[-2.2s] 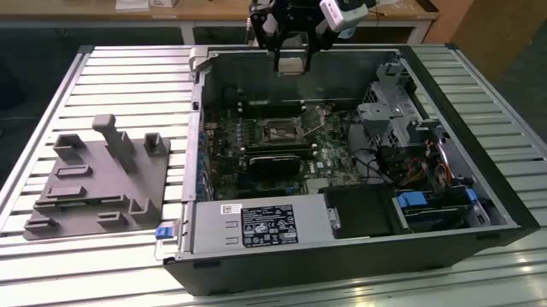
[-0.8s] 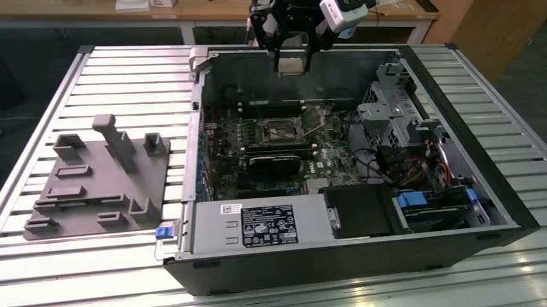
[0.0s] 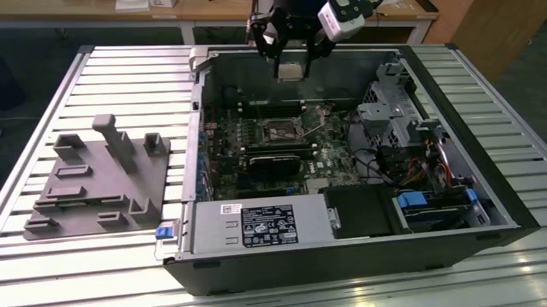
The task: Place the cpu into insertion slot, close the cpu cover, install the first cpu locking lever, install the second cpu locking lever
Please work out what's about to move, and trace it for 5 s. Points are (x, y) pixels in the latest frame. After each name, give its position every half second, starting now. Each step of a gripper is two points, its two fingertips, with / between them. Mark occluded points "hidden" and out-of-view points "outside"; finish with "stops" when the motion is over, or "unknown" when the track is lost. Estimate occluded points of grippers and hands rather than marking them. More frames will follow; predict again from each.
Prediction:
square silver CPU: (291, 72) (290, 77) (289, 81) (289, 85) (289, 88) (288, 92) (288, 95) (288, 98) stops
gripper: (302, 82)/(277, 82) (301, 85)/(277, 85) (301, 89)/(277, 89) (300, 93)/(277, 93) (299, 96)/(276, 96) (298, 98)/(276, 99) (298, 101)/(276, 101) (298, 104)/(276, 103) (299, 106)/(277, 104) stops

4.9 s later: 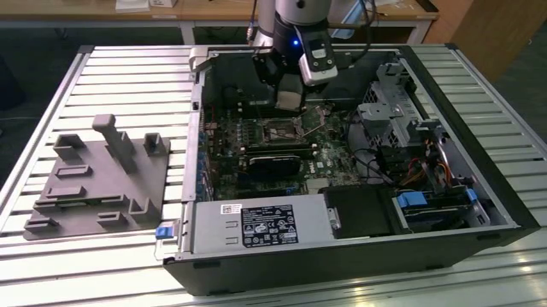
gripper: (300, 108)/(278, 104) (300, 110)/(279, 104) (301, 111)/(280, 104) (301, 112)/(281, 104) (301, 114)/(282, 104) (301, 115)/(283, 105) (301, 116)/(284, 105) (301, 117)/(286, 105) stops

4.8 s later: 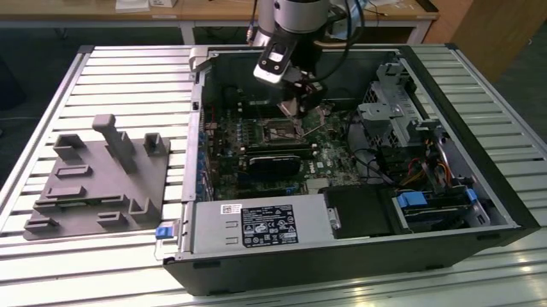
square silver CPU: (291, 107) (291, 109) (291, 110) (291, 111) (291, 113) (289, 114) (288, 116) (286, 118) (285, 121) (284, 125) (283, 126)
gripper: (300, 121)/(289, 106) (299, 122)/(290, 107) (299, 124)/(291, 108) (298, 126)/(291, 110) (296, 128)/(291, 112) (295, 128)/(290, 113) (293, 130)/(288, 114) (289, 132)/(285, 117) (287, 134)/(283, 119) (286, 137)/(282, 122) (285, 139)/(282, 123)

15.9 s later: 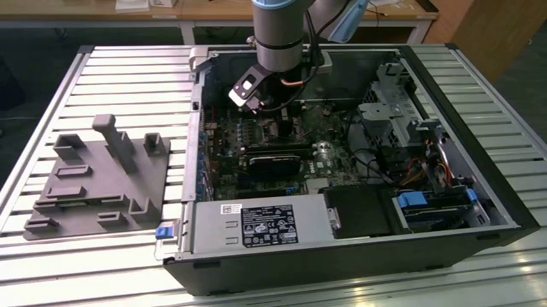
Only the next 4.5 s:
gripper: (283, 141)/(280, 124) (283, 138)/(281, 121) (284, 137)/(281, 120) (284, 137)/(281, 120) (283, 134)/(281, 124) (283, 131)/(282, 127) stops

